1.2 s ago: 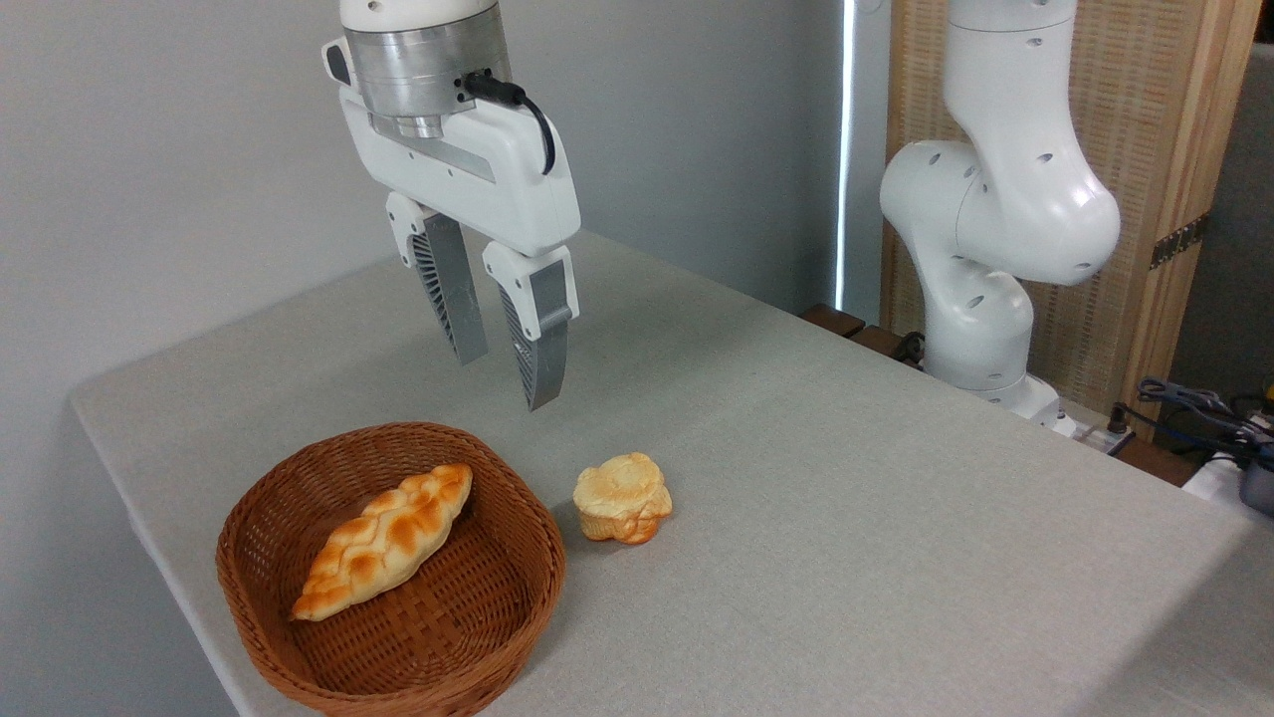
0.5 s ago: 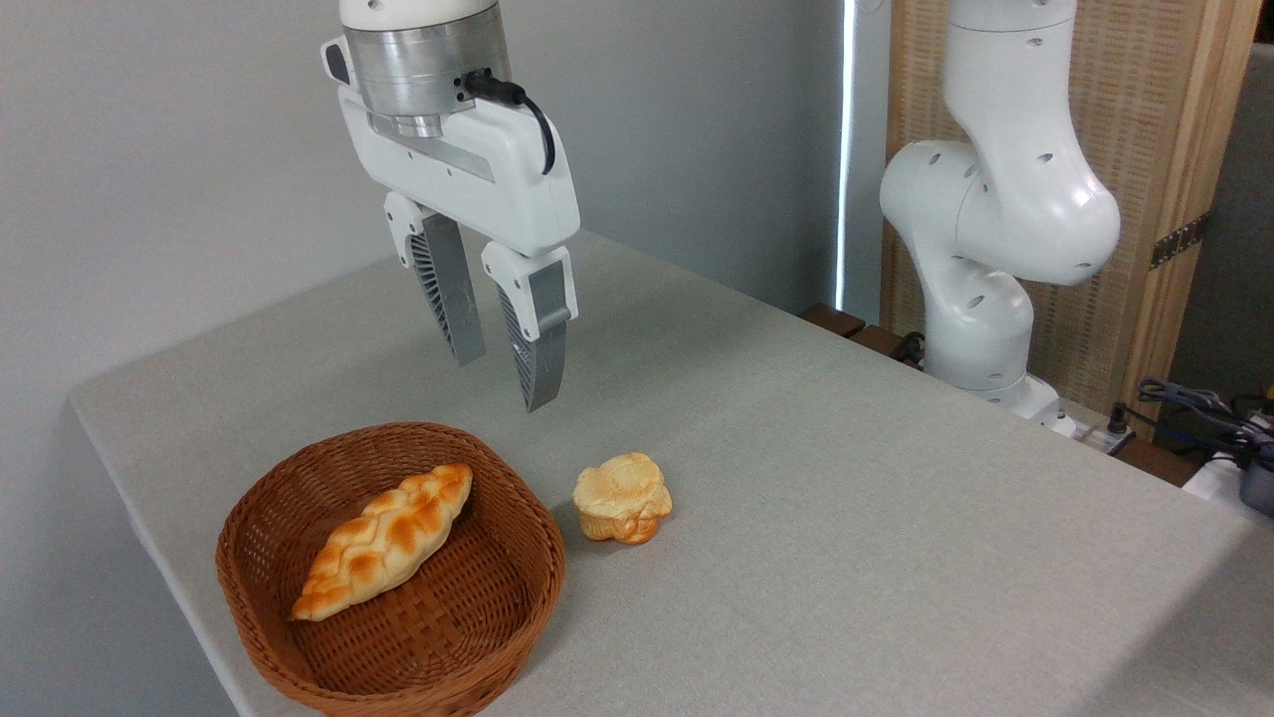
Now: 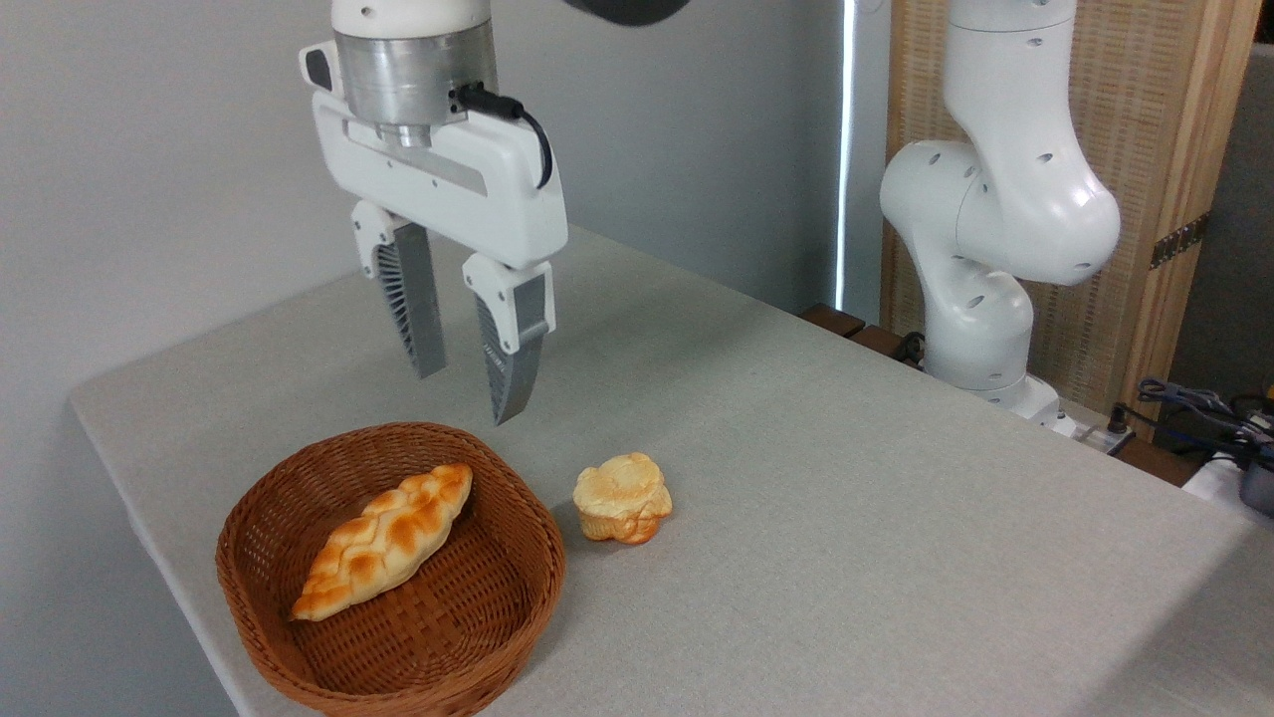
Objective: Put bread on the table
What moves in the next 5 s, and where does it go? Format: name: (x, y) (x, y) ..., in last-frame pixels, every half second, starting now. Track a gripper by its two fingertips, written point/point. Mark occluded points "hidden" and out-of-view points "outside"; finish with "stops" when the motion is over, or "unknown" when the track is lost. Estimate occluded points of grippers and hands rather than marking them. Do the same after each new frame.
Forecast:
long braided bread: (384, 542) (384, 542) (384, 542) (384, 542) (384, 542) (382, 544) (368, 542) (386, 468) (506, 393) (588, 367) (586, 387)
robot gripper: (432, 372)/(510, 418) (350, 438)/(428, 480) (362, 470)/(432, 512) (374, 487)/(437, 526) (386, 503)/(442, 540) (396, 512)/(437, 539) (389, 505)/(421, 525) (409, 427)/(439, 447) (527, 361)/(551, 378) (608, 343)/(626, 357) (606, 364)/(622, 379)

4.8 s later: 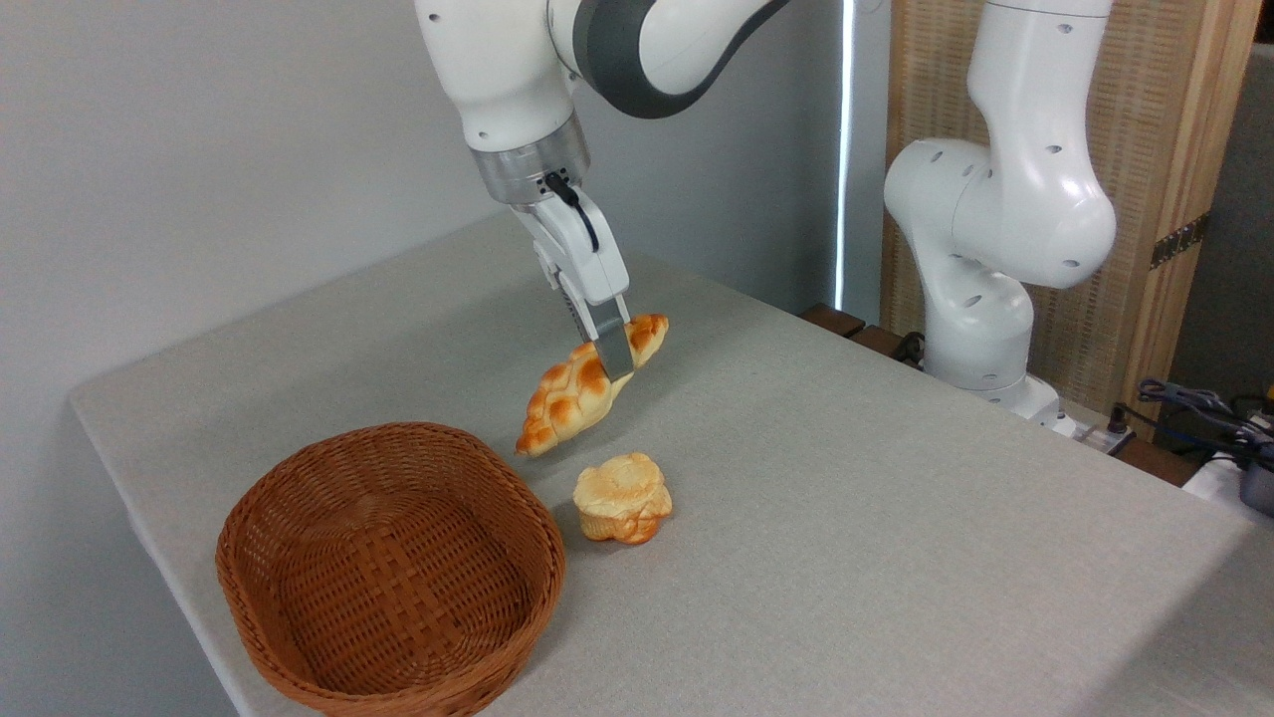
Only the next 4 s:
long braided bread: (585, 386) (587, 388) (613, 404) (638, 419) stops
robot gripper: (605, 361)/(621, 376) (607, 368)/(623, 382) (558, 337)/(584, 365) (509, 305)/(545, 348) (483, 301)/(532, 348) (462, 305)/(526, 352) (454, 309)/(526, 356) (465, 315)/(536, 360) (476, 321)/(545, 364)

